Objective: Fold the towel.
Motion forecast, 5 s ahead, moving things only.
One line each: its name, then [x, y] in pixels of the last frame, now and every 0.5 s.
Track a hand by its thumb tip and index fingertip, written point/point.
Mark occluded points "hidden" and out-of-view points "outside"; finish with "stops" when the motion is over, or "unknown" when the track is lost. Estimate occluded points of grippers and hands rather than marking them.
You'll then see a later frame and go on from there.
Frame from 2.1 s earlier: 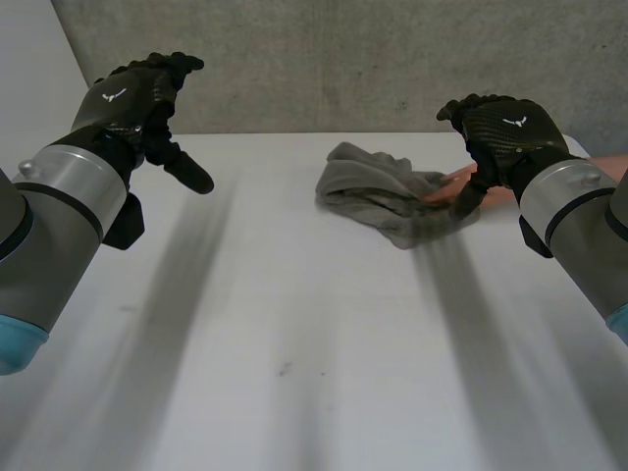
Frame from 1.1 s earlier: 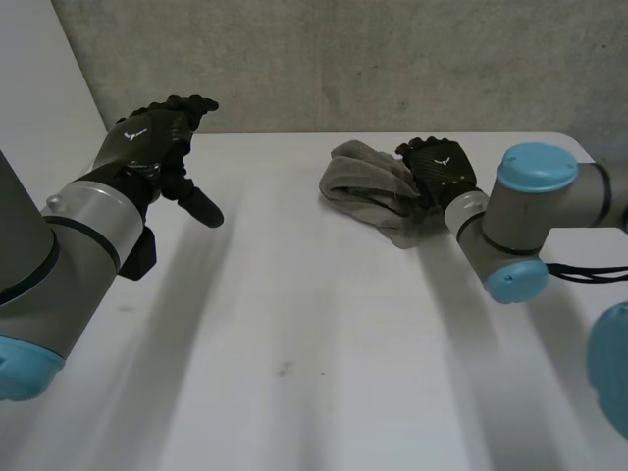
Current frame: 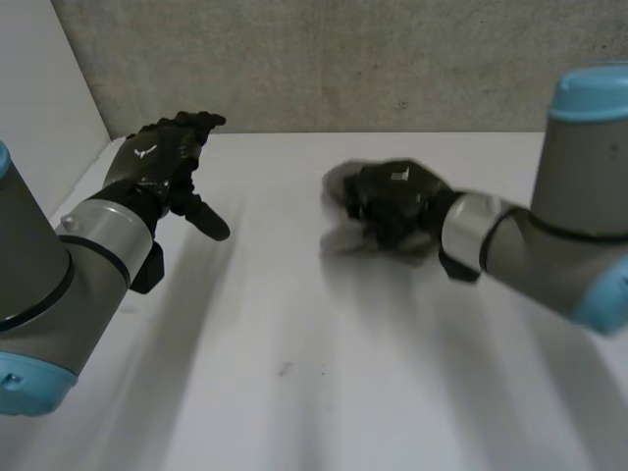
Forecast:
gray towel: [378, 212] [381, 251] [385, 289] [344, 241] [316, 249] [329, 264] [344, 268] [353, 275] [358, 270] [356, 238] [339, 203]
left robot hand: [225, 235]/[223, 121] [265, 273]/[275, 182] [305, 310]/[328, 243] [254, 191]/[274, 143] [233, 172]/[249, 132] [272, 177]/[286, 146] [308, 221]/[323, 147] [335, 303]/[344, 220] [354, 346]/[353, 291] [296, 247]/[301, 204] [189, 85]/[209, 45]
right robot hand: [378, 241]/[351, 212] [412, 284]/[390, 256] [446, 326]/[428, 300] [473, 243]/[453, 219] [452, 237]/[434, 215] [428, 261]/[410, 239] [435, 267]/[420, 246] [449, 269]/[435, 250] [463, 256]/[447, 237] [483, 190]/[462, 168] [496, 84]/[466, 54]

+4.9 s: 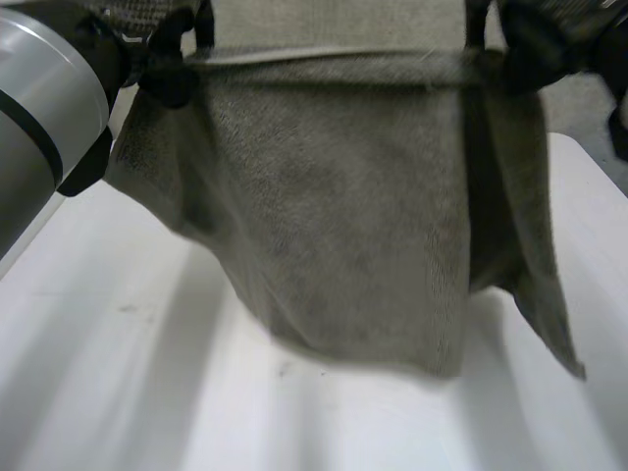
gray towel: [348, 191] [299, 250] [304, 275] [243, 234] [213, 227] [190, 229] [179, 233] [191, 240] [185, 238] [189, 233] [218, 220]
left robot hand: [182, 93]/[205, 51] [213, 54]/[223, 22] [164, 184]/[174, 157] [109, 104]/[121, 72] [95, 79]/[111, 46] [92, 66]/[110, 35] [90, 60]/[110, 29] [93, 67]/[113, 37] [97, 73]/[118, 42] [96, 73]/[116, 44] [114, 94]/[132, 66]
right robot hand: [510, 79]/[475, 47] [438, 106]/[432, 80] [405, 351]/[365, 273] [320, 323]/[300, 246] [282, 317]/[267, 254] [255, 315]/[242, 271] [246, 310]/[234, 282] [314, 286]/[297, 196] [201, 340]/[199, 247] [253, 294]/[248, 242] [303, 262]/[290, 227]

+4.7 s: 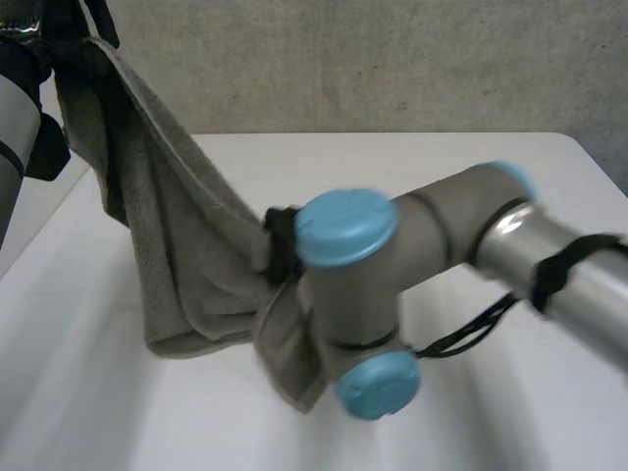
gray towel: [191, 231] [235, 213] [279, 196] [318, 195] [333, 247] [331, 247] [330, 246] [334, 250] [334, 247] [324, 261] [339, 221]
left robot hand: [96, 73]/[116, 44] [126, 108]/[142, 81] [156, 143]/[169, 118] [183, 188]/[193, 164] [190, 258]/[202, 232] [183, 257]/[195, 232] [178, 261]/[188, 236] [167, 258]/[177, 235] [168, 259]/[178, 235] [143, 263]/[157, 237] [128, 192]/[142, 162]
right robot hand: [274, 276]/[268, 240] [322, 253]/[304, 218] [371, 229]/[341, 196] [414, 231]/[375, 192] [437, 312]/[406, 248] [469, 308]/[453, 255] [453, 295]/[447, 249] [481, 276]/[477, 232] [493, 271]/[482, 245] [528, 242]/[519, 224] [551, 193]/[536, 173]

